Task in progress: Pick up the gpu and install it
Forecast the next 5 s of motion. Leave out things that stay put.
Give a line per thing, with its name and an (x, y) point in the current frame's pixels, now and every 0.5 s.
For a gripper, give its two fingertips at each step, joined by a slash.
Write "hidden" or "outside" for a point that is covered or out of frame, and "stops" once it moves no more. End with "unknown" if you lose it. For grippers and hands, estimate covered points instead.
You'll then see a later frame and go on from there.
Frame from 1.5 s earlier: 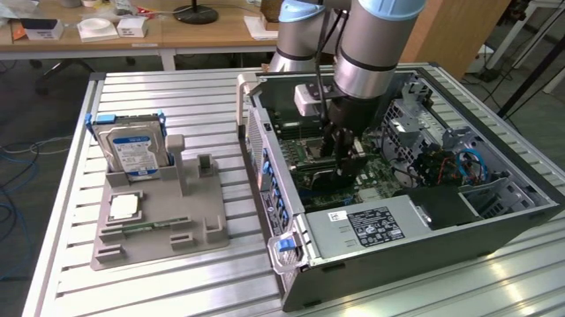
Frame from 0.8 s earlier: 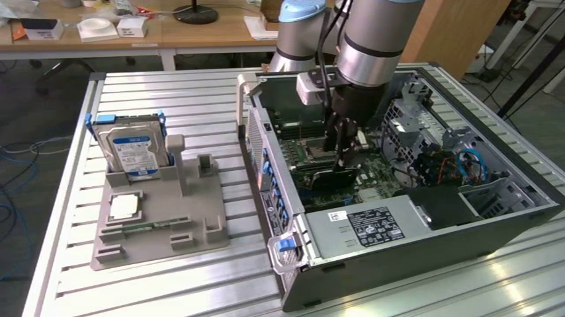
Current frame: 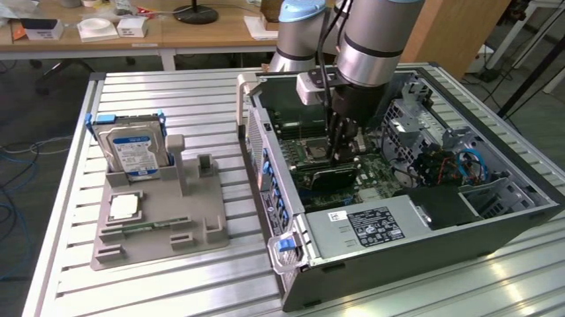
gripper: (330, 157)/(334, 166) (332, 162)/(332, 162) (332, 162)/(332, 162) (332, 162)/(332, 162) (332, 162)/(332, 162) (331, 165)/(331, 165) (329, 168)/(329, 168) (327, 171)/(327, 172) stops

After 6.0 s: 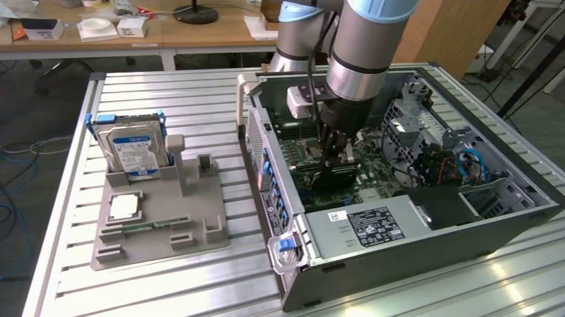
gripper: (324, 170)/(324, 170) (318, 166)/(318, 166) (307, 166)/(307, 166) (299, 166)/(299, 166) (297, 165)/(297, 165) (293, 164)/(293, 164) (292, 164)/(292, 164) (288, 163)/(288, 164) stops

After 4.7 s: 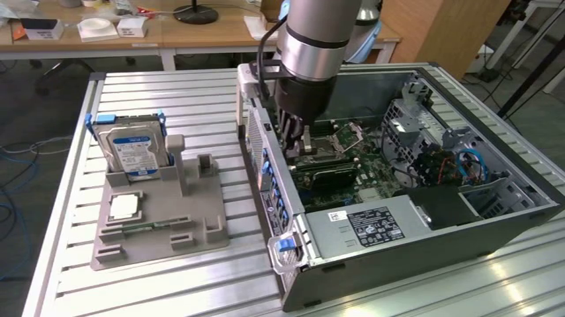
gripper: (285, 164)/(285, 164) (285, 162)/(285, 162) (284, 164)/(284, 164) (284, 165)/(284, 166) (284, 167)/(284, 167) (284, 168)/(284, 168) (288, 168)/(288, 168) (300, 166)/(300, 166) (308, 166)/(308, 166) (316, 167)/(316, 167) (326, 167)/(326, 167)

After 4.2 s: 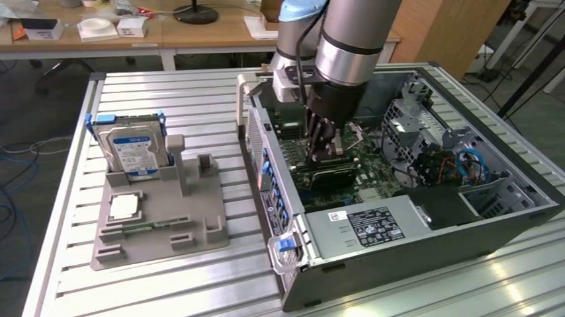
gripper: (311, 166)/(311, 167) (320, 167)/(320, 167) (329, 167)/(330, 167) (335, 167)/(335, 167) (334, 168)/(334, 169) (333, 170)/(333, 171) (333, 171)/(333, 171) (332, 172)/(333, 172) (332, 174)/(332, 174) (332, 172)/(332, 172) (335, 164)/(335, 164)

